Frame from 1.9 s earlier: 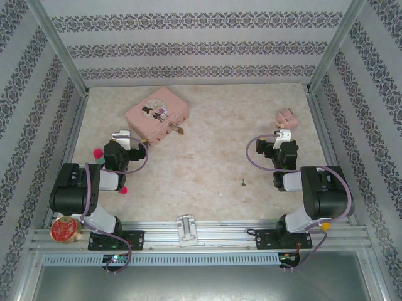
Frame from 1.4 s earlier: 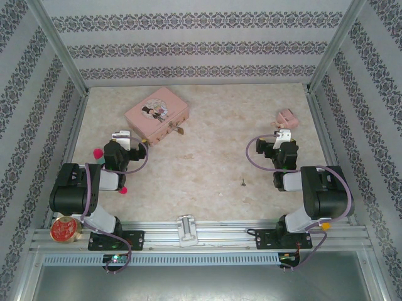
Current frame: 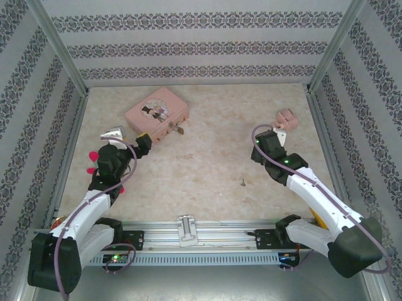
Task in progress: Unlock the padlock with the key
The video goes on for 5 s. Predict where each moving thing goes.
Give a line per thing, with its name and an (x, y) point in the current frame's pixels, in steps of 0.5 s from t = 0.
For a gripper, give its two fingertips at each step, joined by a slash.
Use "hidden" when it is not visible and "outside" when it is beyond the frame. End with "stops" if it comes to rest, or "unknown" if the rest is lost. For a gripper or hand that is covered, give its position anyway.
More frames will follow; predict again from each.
small metal key: (243, 182) hidden hidden hidden hidden hidden (223, 161) (212, 148) (207, 142) stops
robot's left gripper: (126, 136)/(146, 133) (155, 145)/(174, 145) (159, 143)/(178, 144) (159, 143)/(178, 143) (159, 143)/(178, 143) (156, 143)/(175, 141) (153, 136)/(173, 135) (178, 137)/(190, 138) (192, 142)/(198, 143) (200, 138)/(205, 139) (203, 140)/(205, 140)
robot's right gripper: (259, 150)/(274, 154) (247, 176)/(258, 180) (242, 180)/(251, 183) (244, 186)/(250, 189) (246, 188)/(251, 190) (243, 184)/(244, 184) (228, 164)/(228, 164) (214, 149)/(215, 149) (209, 144)/(209, 144) stops

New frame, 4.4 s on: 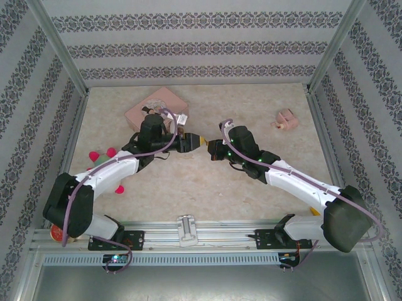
small metal key: (206, 142) (205, 143) (204, 143) (203, 144) (203, 149) (203, 150) (204, 150) (206, 147) (210, 143) (220, 143) (229, 148)
robot's left gripper: (198, 139)/(204, 140) (202, 140)/(206, 140) (205, 140)/(205, 140) (202, 135)/(202, 135) (203, 145)/(203, 145) (203, 146)/(203, 146) (204, 145)/(204, 145) (204, 145)/(204, 145) (197, 129)/(206, 140) (170, 121)/(190, 120) (174, 136)/(195, 130)
robot's right gripper: (208, 144)/(208, 144) (207, 145)/(207, 145) (207, 145)/(208, 145) (216, 144)/(224, 143) (211, 148)/(215, 144) (205, 151)/(207, 148) (204, 150)/(205, 149) (204, 150)/(204, 150) (209, 145)/(209, 145) (221, 146)/(221, 146) (230, 154)/(231, 154)

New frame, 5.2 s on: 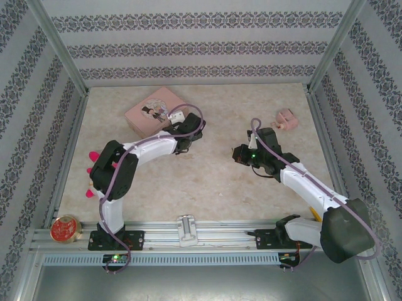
pink case with cartoon lid: (157, 115) (157, 115) (157, 115) (158, 115) (166, 116) (176, 123) (178, 125) stops
robot's left gripper: (173, 136)/(192, 129) (173, 134)/(187, 126) (171, 132)/(180, 127) (177, 128)/(181, 126) (182, 132)/(184, 131) (190, 153)/(194, 152) (178, 160)/(190, 158) (180, 149)/(198, 147) (178, 149)/(193, 147) (177, 153)/(190, 151) (179, 153)/(190, 151)

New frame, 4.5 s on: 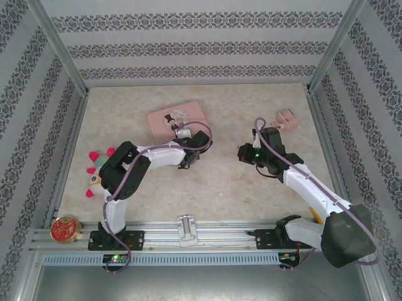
small metal key: (239, 148) (238, 148) (238, 149) (229, 159) (221, 165) (216, 164) (211, 163) stops
pink case with cartoon lid: (178, 125) (178, 125) (178, 125) (183, 127) (186, 128) stops
robot's left gripper: (177, 153)/(190, 151) (179, 153)/(190, 151) (182, 153)/(190, 152) (187, 154)/(192, 153) (200, 157)/(205, 155) stops
robot's right gripper: (239, 152)/(239, 152) (239, 152)/(239, 152) (238, 152)/(239, 152) (229, 163)/(229, 163) (221, 170)/(221, 170) (215, 169)/(215, 169) (210, 167)/(210, 167) stops

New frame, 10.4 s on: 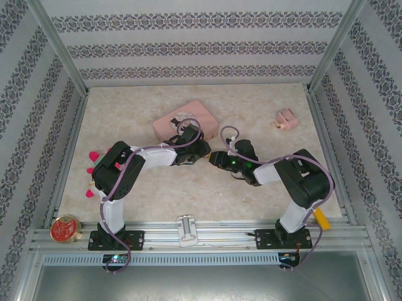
brass padlock: (205, 154) (204, 155) (204, 155) (204, 154) (203, 154) (204, 154) hidden hidden hidden hidden (197, 158)
robot's right gripper: (209, 157)/(212, 158) (209, 156)/(212, 157) (208, 157)/(210, 158) (207, 157)/(207, 157) (206, 155)/(207, 157) (211, 154)/(213, 156) (206, 156)/(211, 156) (204, 163)/(208, 161) (209, 164)/(213, 162) (211, 169)/(215, 166) (213, 161)/(219, 158)

